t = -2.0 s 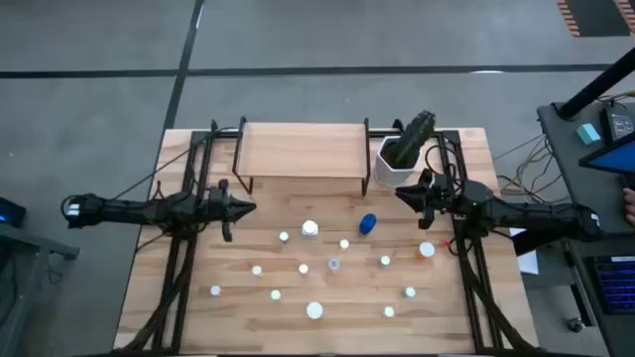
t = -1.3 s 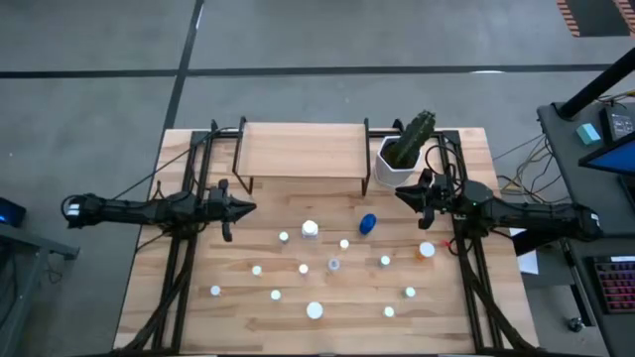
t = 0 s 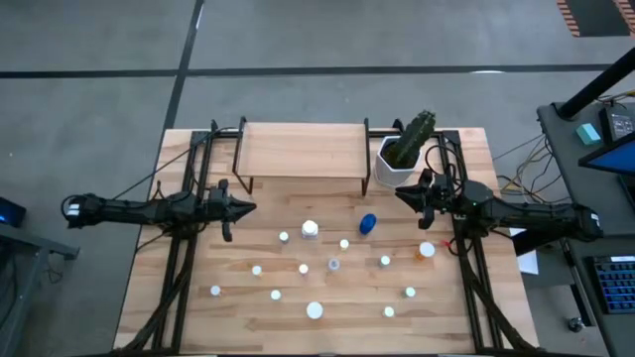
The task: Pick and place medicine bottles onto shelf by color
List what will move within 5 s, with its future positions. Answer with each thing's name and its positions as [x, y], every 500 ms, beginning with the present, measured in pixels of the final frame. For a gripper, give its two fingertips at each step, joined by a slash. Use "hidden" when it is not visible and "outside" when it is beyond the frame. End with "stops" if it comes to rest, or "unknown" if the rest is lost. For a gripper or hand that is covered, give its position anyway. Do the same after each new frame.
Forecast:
robot's left gripper: [257, 209]/[257, 209] [257, 209]/[257, 209] [257, 208]/[257, 208] [257, 208]/[257, 208] [236, 179]/[236, 179] [230, 166]/[230, 166] [269, 187]/[269, 187] [279, 241]/[279, 241] [282, 240]/[283, 248] [285, 230]/[286, 243] [284, 230]/[285, 242]
robot's right gripper: [391, 194]/[391, 192] [396, 178]/[397, 176] [398, 175]/[398, 174] [398, 174]/[398, 173] [399, 173]/[399, 172] [403, 159]/[403, 157] [390, 177]/[390, 174] [377, 207]/[377, 203] [368, 218]/[368, 215] stops

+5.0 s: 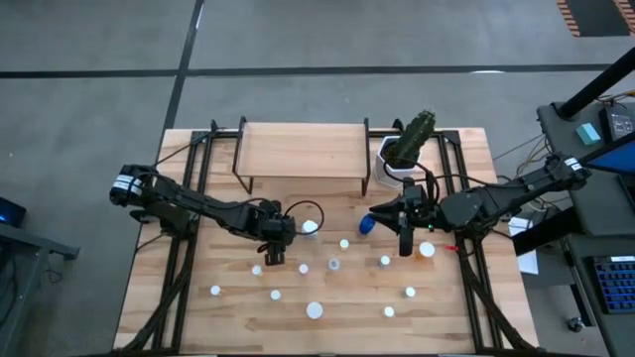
robot's left gripper: [284, 230]/[285, 242] [284, 233]/[285, 239] [293, 206]/[293, 213] [274, 130]/[277, 136] [252, 134]/[255, 139] [256, 133]/[259, 138] [253, 129]/[258, 138] [249, 123]/[256, 132] [275, 143]/[277, 154] [285, 153]/[283, 165] [287, 149]/[287, 161]
robot's right gripper: [368, 214]/[368, 211] [368, 214]/[368, 210] [368, 213]/[368, 209] [368, 212]/[368, 208] [364, 215]/[365, 211] [362, 217]/[362, 213] [361, 218]/[361, 214] [357, 234]/[358, 231] [376, 234]/[380, 233] [378, 229]/[374, 212] [372, 229]/[363, 213]

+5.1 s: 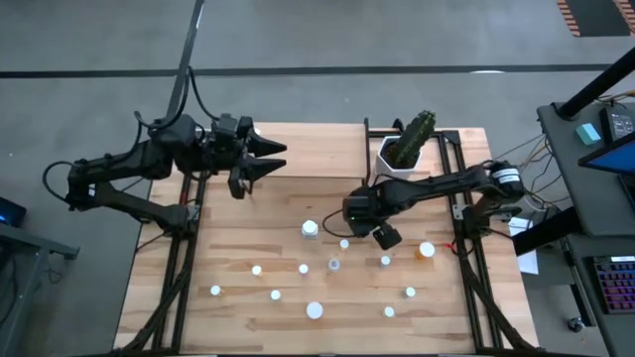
blue-capped bottle: hidden hidden hidden hidden hidden [333, 160] [332, 160] [329, 162] [324, 167] stops
robot's left gripper: [287, 149]/[286, 161] [286, 148]/[285, 161] [286, 148]/[285, 161] [286, 149]/[285, 161] [289, 150]/[289, 162] [317, 161]/[321, 177] [313, 168]/[314, 186] [317, 165]/[320, 182] [312, 165]/[315, 181] [314, 165]/[317, 180] [320, 155]/[324, 168]
robot's right gripper: [372, 232]/[363, 216] [367, 231]/[362, 223] [349, 220]/[347, 211] [346, 163]/[346, 162] [349, 153]/[349, 153] [353, 149]/[357, 143] [345, 132]/[348, 129] [346, 144]/[346, 144] [336, 151]/[336, 151] [330, 158]/[330, 158] [329, 160]/[329, 160]

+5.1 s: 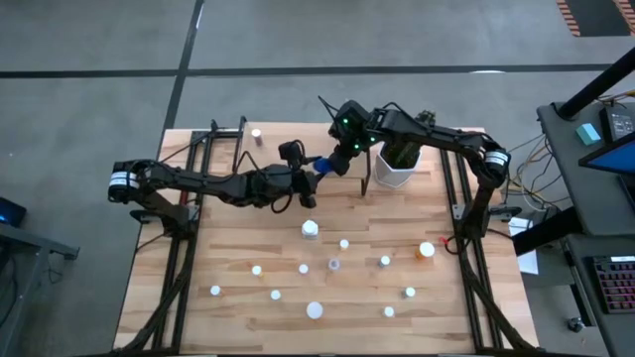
blue-capped bottle: [323, 167] [323, 163] [318, 156] [305, 151] [297, 148] [294, 149] stops
robot's left gripper: [320, 155]/[324, 167] [319, 153]/[324, 163] [315, 149]/[322, 158] [291, 145]/[298, 153] [286, 143]/[294, 149] [284, 140]/[295, 151] [281, 161]/[286, 172] [289, 166]/[289, 166] [287, 162]/[287, 162] [291, 192]/[291, 192] [282, 203]/[282, 203]
robot's right gripper: [329, 159]/[329, 159] [326, 153]/[326, 153] [322, 141]/[322, 141] [338, 129]/[338, 129] [339, 137]/[339, 137] [339, 147]/[339, 147] [345, 182]/[345, 182] [337, 193]/[337, 193] [338, 200]/[338, 200] [321, 227]/[322, 218] [304, 235]/[310, 217]

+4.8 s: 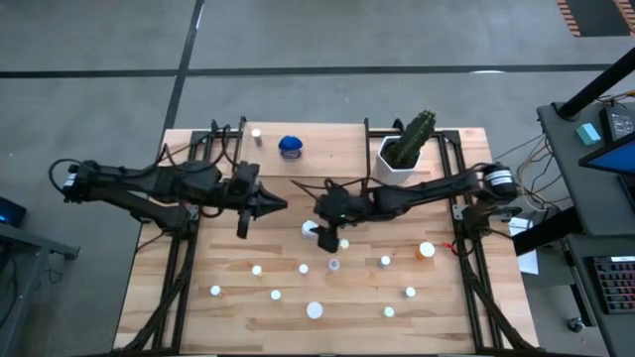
large white bottle: [310, 230] hidden [309, 229] [316, 201] [326, 167] [322, 160] [326, 134] [332, 128] hidden hidden hidden
robot's left gripper: [287, 204]/[287, 204] [272, 195]/[272, 195] [268, 192]/[268, 192] [267, 191]/[267, 191] [269, 190]/[269, 190] [267, 183]/[267, 183] [270, 180]/[270, 180] [276, 181]/[276, 181] stops
robot's right gripper: [309, 229]/[313, 213] [306, 237]/[312, 220] [305, 232]/[308, 223] [309, 220]/[310, 209] [325, 162]/[325, 153] [319, 161]/[317, 151] [322, 134]/[326, 125] [326, 127]/[334, 122] [330, 135]/[338, 130] stops

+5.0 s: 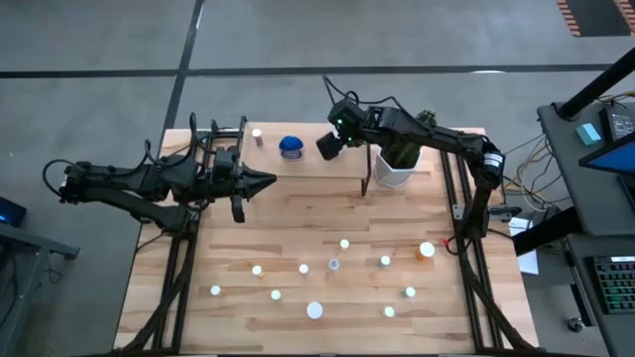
robot's right gripper: [327, 139]/[340, 131] [321, 121]/[333, 112] [330, 120]/[338, 112] [345, 123]/[345, 123] [350, 127]/[350, 127] [348, 135]/[348, 135] [345, 142]/[345, 142] [343, 146]/[343, 146] [340, 136]/[340, 136] [334, 153]/[334, 153] [330, 155]/[330, 155]

